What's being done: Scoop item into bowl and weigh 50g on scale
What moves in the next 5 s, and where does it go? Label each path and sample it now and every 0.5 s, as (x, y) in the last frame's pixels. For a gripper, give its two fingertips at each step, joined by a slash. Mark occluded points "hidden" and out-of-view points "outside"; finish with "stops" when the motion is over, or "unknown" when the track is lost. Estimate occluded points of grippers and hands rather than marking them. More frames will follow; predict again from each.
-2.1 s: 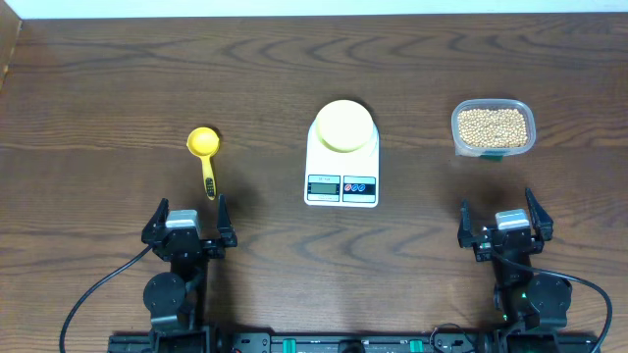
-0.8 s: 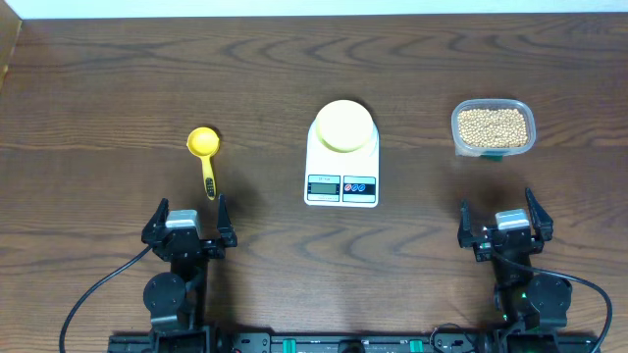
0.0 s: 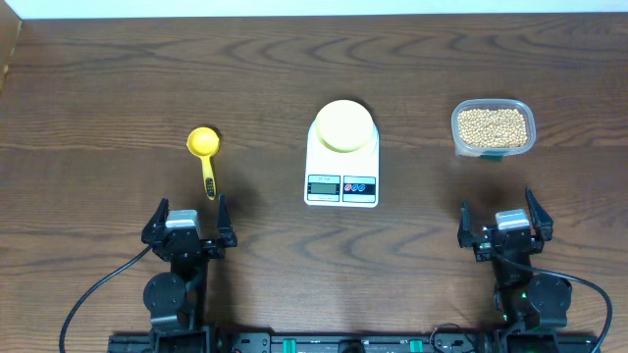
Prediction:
yellow measuring scoop: (204, 155) (204, 155) (204, 155) (204, 155) (204, 155) (204, 155) (204, 155) (204, 154) (205, 155) (200, 147) (188, 131)
robot's left gripper: (169, 200)/(221, 198) (169, 200)/(221, 198) (180, 211)/(227, 205) (182, 208)/(229, 201) (191, 178)/(235, 169) (190, 132)/(233, 122) (181, 134)/(208, 129) (182, 136)/(202, 132) (188, 143)/(201, 141) (196, 148)/(197, 148) (168, 115)/(170, 114)

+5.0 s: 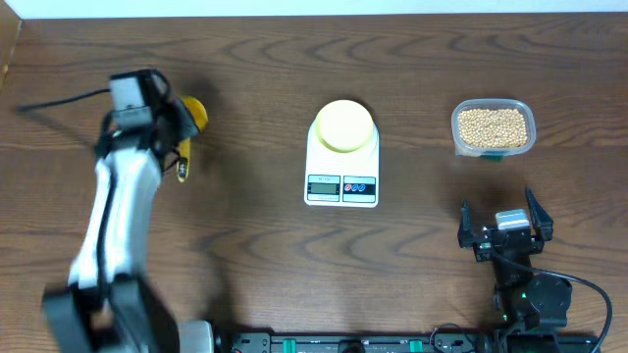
yellow measuring scoop: (188, 129) (185, 148) (207, 146) (225, 131) (242, 112) (249, 101) (247, 102) (255, 110) (264, 121) (268, 126) (268, 126)
robot's left gripper: (171, 117)/(173, 116) (167, 157)/(167, 155) (194, 153)/(194, 151) (228, 126)/(228, 124) (245, 110)/(245, 108) (240, 108)/(240, 106) (235, 110)/(235, 108) (252, 123)/(252, 122) (263, 135)/(263, 133) stops
robot's right gripper: (465, 201)/(522, 190) (465, 201)/(522, 190) (439, 209)/(492, 184) (415, 235)/(453, 192) (409, 166)/(432, 125) (318, 150)/(327, 120) (288, 147)/(303, 130) (277, 124)/(292, 117) (274, 131)/(286, 126) (277, 131)/(285, 128) (275, 134)/(283, 133)

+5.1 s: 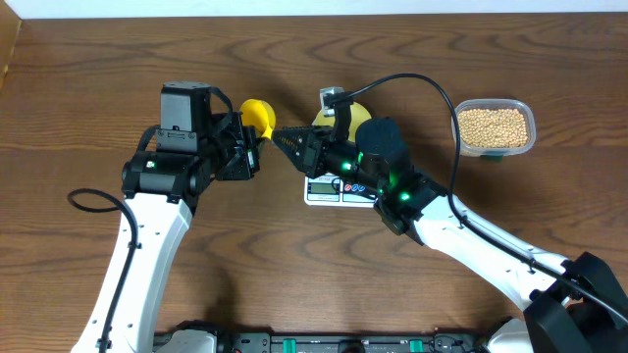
yellow measuring scoop: (268, 126) (271, 127) (310, 127) (332, 113) (362, 102) (423, 101) (454, 101) stops
robot's left gripper: (263, 136)/(262, 134) (263, 137)/(262, 133) (242, 144)/(241, 122) (212, 121)/(225, 104) (213, 118)/(234, 112) (262, 150)/(275, 150) (328, 189)/(330, 190) (350, 187)/(351, 187) (347, 180)/(348, 181) (352, 183)/(353, 184) (351, 184)/(352, 185)
robot's right gripper: (275, 135)/(282, 133) (279, 135)/(279, 135) (307, 136)/(307, 136) (337, 104)/(337, 104) (360, 113)/(360, 113) (439, 105)/(439, 105) (460, 108)/(460, 108) stops

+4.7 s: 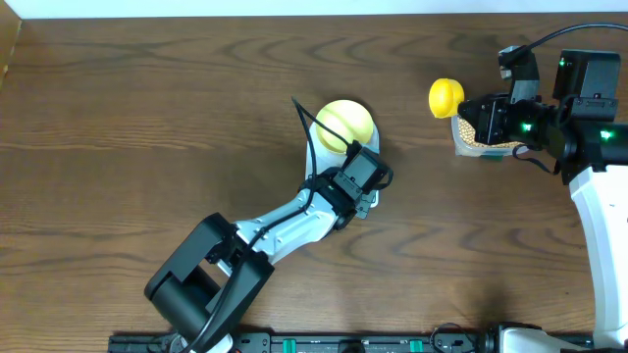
robot's left gripper: (351, 185)/(353, 185) (351, 184)/(352, 185) (350, 185)/(351, 185) (348, 185)/(349, 186) (348, 185)/(349, 186) (344, 184)/(346, 184) (353, 187)/(355, 188) (352, 184)/(354, 185) (304, 180)/(310, 183) (266, 171)/(282, 179) (253, 166)/(285, 187)

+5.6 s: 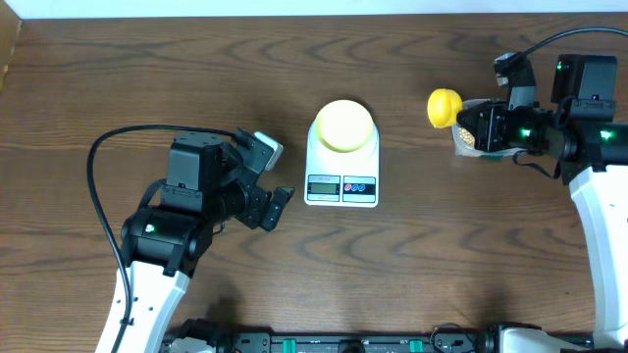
yellow measuring scoop: (453, 112) (452, 118) (450, 117) (467, 91) (489, 57) (509, 58) (512, 66) (520, 47) (510, 39) (495, 52) (497, 57)
robot's right gripper: (459, 117)/(459, 117) (458, 122)/(458, 122) (455, 123)/(455, 123) (472, 98)/(472, 98) (493, 61)/(493, 61) (511, 61)/(511, 61) (514, 68)/(514, 68) (524, 63)/(524, 63) (514, 44)/(514, 44) (499, 60)/(499, 60) (503, 61)/(503, 61)

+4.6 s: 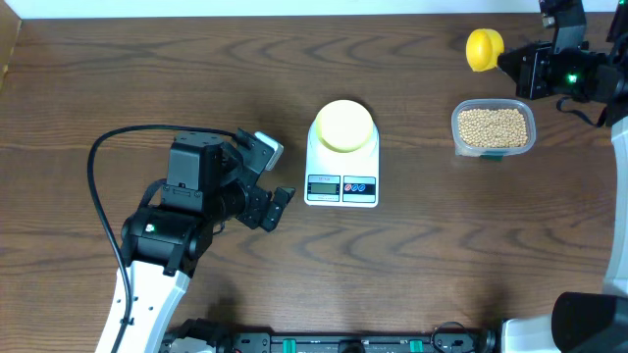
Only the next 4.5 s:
robot's left gripper: (252, 164)/(292, 192) (258, 165)/(297, 193) (287, 176)/(315, 186) (337, 193)/(339, 194) (345, 183)/(347, 184) stops

